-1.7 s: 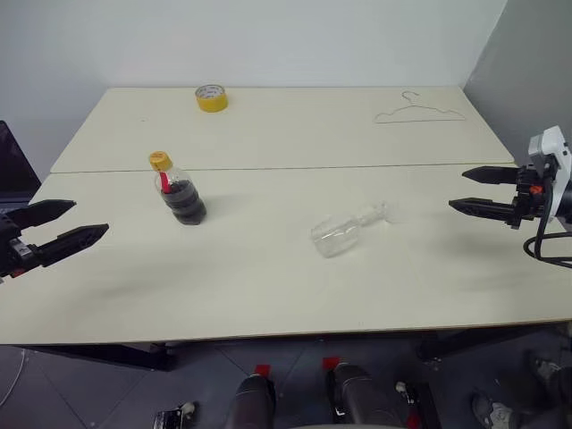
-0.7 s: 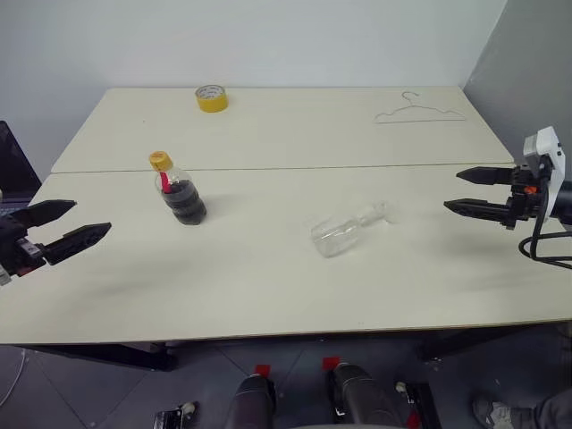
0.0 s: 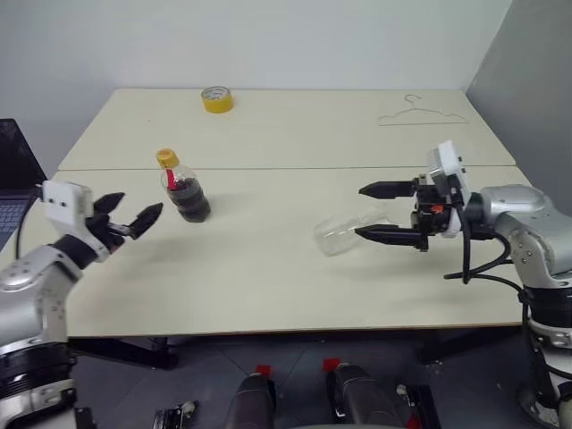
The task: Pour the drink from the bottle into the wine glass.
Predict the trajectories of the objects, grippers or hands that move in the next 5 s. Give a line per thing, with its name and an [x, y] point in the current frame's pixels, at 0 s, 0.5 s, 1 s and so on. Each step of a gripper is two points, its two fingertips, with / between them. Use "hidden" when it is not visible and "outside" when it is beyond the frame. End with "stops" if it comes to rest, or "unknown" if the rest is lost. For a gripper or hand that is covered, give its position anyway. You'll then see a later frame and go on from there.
plastic bottle of dark drink: [185, 189] [186, 189] [186, 189] [187, 189] [187, 189] [187, 189] [193, 191] [201, 193] [265, 212] [281, 219] [286, 223]
yellow bottle cap: [167, 158] [168, 158] [169, 157] [171, 157] [171, 157] [171, 157] [179, 160] [189, 163] [257, 184] [276, 191] [283, 194]
left gripper: [125, 193]/[163, 204] [151, 190]/[187, 199] [168, 187]/[204, 193] [173, 185]/[209, 187] [177, 186]/[213, 188] [180, 188]/[215, 190] [186, 191]/[220, 194] [194, 195]/[225, 198] [262, 214]/[287, 221] [276, 223]/[301, 230] [281, 225]/[306, 233]
right gripper: [358, 191]/[355, 231] [353, 190]/[348, 229] [348, 189]/[342, 228] [345, 190]/[339, 230] [345, 191]/[338, 230] [344, 192]/[338, 231] [341, 187]/[334, 227] [336, 181]/[329, 222] [293, 165]/[273, 202] [289, 171]/[264, 201] [286, 177]/[265, 197]

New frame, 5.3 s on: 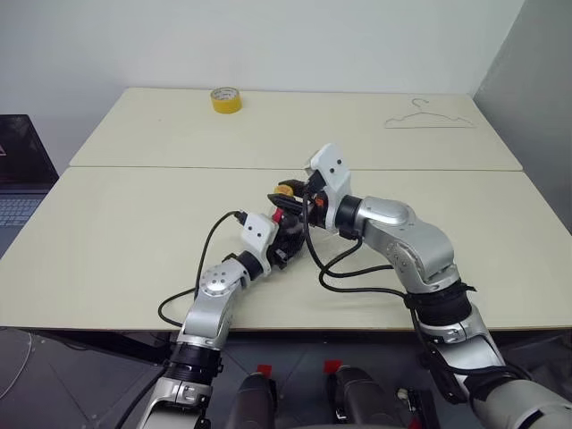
right gripper: [279, 183]/[267, 196] [275, 190]/[272, 206] [273, 191]/[273, 208] [277, 156]/[265, 196] [286, 174]/[266, 203] [283, 183]/[272, 198] [282, 189]/[280, 205] [280, 187]/[280, 207] [287, 173]/[282, 202] [295, 164]/[277, 190] [294, 166]/[267, 193]

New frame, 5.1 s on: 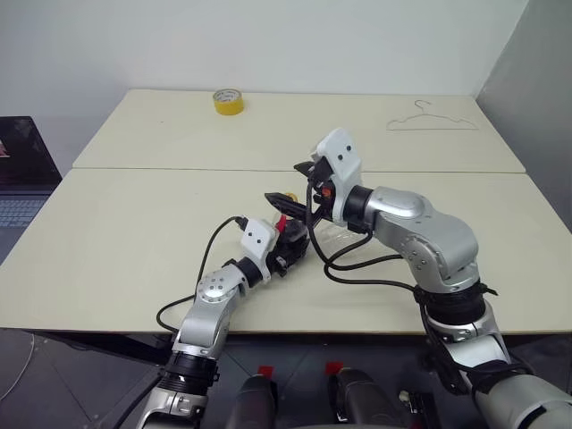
yellow bottle cap: [289, 202] [289, 202] [291, 200] [294, 197] [293, 198] [291, 199] [291, 200] [291, 200] [292, 199] [297, 195] [300, 198]
right gripper: [293, 166]/[265, 194] [293, 171]/[263, 196] [297, 173]/[267, 196] [310, 175]/[282, 200] [304, 175]/[276, 199] [298, 175]/[269, 198] [294, 175]/[265, 198] [297, 176]/[269, 200] [299, 179]/[275, 201] [292, 185]/[281, 198] [293, 189]/[284, 203]

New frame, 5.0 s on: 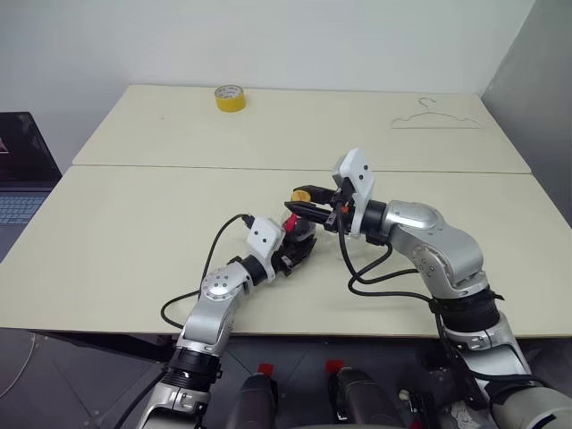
right gripper: [293, 189]/[284, 203] [293, 188]/[285, 203] [294, 188]/[286, 202] [297, 180]/[285, 198] [299, 167]/[282, 193] [286, 168]/[264, 202] [292, 172]/[267, 199] [297, 173]/[273, 202] [294, 178]/[278, 200] [288, 184]/[280, 196] [290, 183]/[282, 195]

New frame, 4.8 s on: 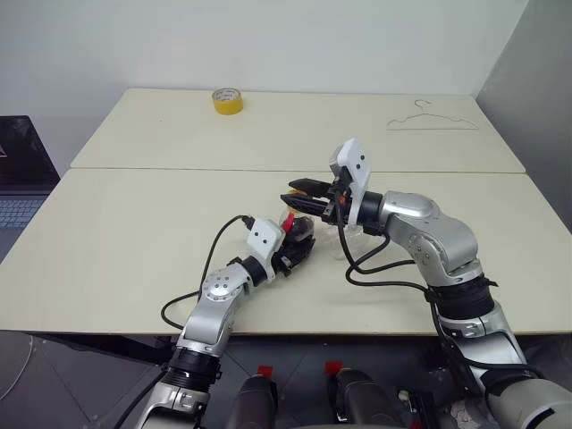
plastic bottle of dark drink: [296, 226] [297, 225] [300, 232] [300, 234] [299, 233] [298, 232] [284, 227] [219, 209] [167, 202] [150, 203] [143, 202]
yellow bottle cap: [297, 198] [300, 196] [302, 207] [302, 211] [302, 207] [301, 201] [321, 194] [423, 174] [523, 196] hidden hidden
clear wine glass: [358, 232] [358, 232] [358, 232] [358, 232] [358, 233] [357, 233] [355, 233] [345, 232] stops
left gripper: [290, 230]/[316, 239] [290, 230]/[316, 239] [293, 233]/[319, 242] [293, 233]/[319, 243] [292, 233]/[318, 243] [291, 233]/[316, 243] [276, 230]/[302, 239] [211, 215]/[240, 220] [160, 208]/[190, 209] [146, 217]/[181, 220] [125, 227]/[166, 229]
right gripper: [289, 183]/[281, 196] [292, 182]/[284, 194] [292, 193]/[286, 208] [292, 196]/[285, 213] [291, 194]/[285, 209] [292, 190]/[286, 203] [306, 184]/[299, 194] [368, 163]/[360, 169] [403, 161]/[394, 165] [402, 167]/[393, 171] [393, 165]/[385, 174]

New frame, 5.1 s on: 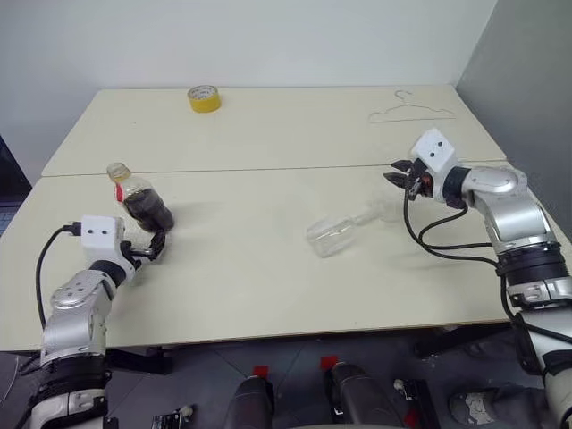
plastic bottle of dark drink: [142, 201] [144, 200] [144, 199] [143, 198] [147, 196] [150, 195] [152, 194] [154, 193] [154, 193] [152, 194] [149, 196]
clear wine glass: [344, 230] [346, 229] [347, 229] [340, 217] [325, 189] [310, 161] [307, 177] [312, 190] [323, 198] stops
left gripper: [120, 229]/[163, 231] [161, 231]/[197, 246] [211, 241]/[237, 268] [242, 247]/[264, 279] [243, 246]/[266, 277] [245, 245]/[267, 275] [247, 245]/[269, 275] [248, 245]/[269, 275] [248, 245]/[269, 275] [245, 244]/[266, 273] [193, 225]/[222, 249]
right gripper: [391, 164]/[383, 174] [378, 177]/[377, 197] [366, 192]/[373, 223] [353, 192]/[361, 222] [336, 186]/[335, 204] [319, 181]/[309, 185] [315, 192]/[305, 196] [319, 203]/[310, 206] [328, 209]/[317, 212] [330, 217]/[307, 238] [381, 219]/[366, 249]

